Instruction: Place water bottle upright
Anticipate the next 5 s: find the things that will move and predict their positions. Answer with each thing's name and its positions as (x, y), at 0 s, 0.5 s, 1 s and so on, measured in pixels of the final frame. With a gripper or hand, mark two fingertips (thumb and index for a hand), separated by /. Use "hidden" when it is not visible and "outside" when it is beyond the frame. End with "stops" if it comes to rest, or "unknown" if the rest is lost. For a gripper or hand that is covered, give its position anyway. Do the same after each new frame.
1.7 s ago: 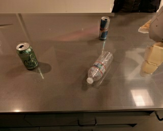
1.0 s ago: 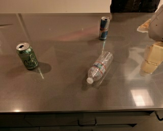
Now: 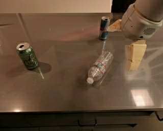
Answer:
clear plastic water bottle: (101, 67) (101, 67) (101, 67) (101, 67) (101, 67) (101, 67) (101, 67) (101, 67) (101, 67) (101, 66) (100, 61)
robot gripper: (107, 30)/(131, 71) (99, 33)/(128, 69) (91, 36)/(126, 68) (89, 46)/(125, 72) (87, 52)/(124, 76) (85, 57)/(123, 79) (83, 60)/(121, 81) (84, 62)/(119, 81) (90, 69)/(108, 79) (92, 67)/(106, 78) (90, 61)/(103, 72)

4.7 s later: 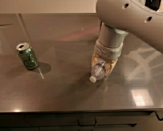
clear plastic water bottle: (102, 65) (99, 60) (97, 54) (95, 49) (95, 45) (95, 40) (98, 39) (101, 40) (104, 39) (106, 40) (107, 41)
robot gripper: (92, 67)/(106, 78) (89, 58)/(101, 70) (86, 50)/(96, 62) (85, 42)/(93, 55) (87, 37)/(93, 50) (89, 31)/(92, 44) (94, 30)/(94, 42) (99, 30)/(98, 41) (104, 30)/(102, 41) (106, 31)/(104, 41) (108, 32)/(106, 42)
human hand on the left: outside outside outside (147, 6)/(149, 9) outside outside outside (141, 5)/(144, 6) (141, 6)/(145, 6) (146, 7)/(149, 6) outside

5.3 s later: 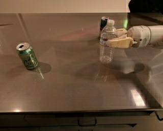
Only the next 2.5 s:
clear plastic water bottle: (108, 42) (109, 43) (110, 44) (110, 45) (110, 45) (91, 36)
robot gripper: (110, 33)/(106, 43) (111, 35)/(108, 45) (112, 36)/(109, 46) (112, 36)/(109, 47) (112, 36)/(110, 49) (109, 31)/(119, 59)

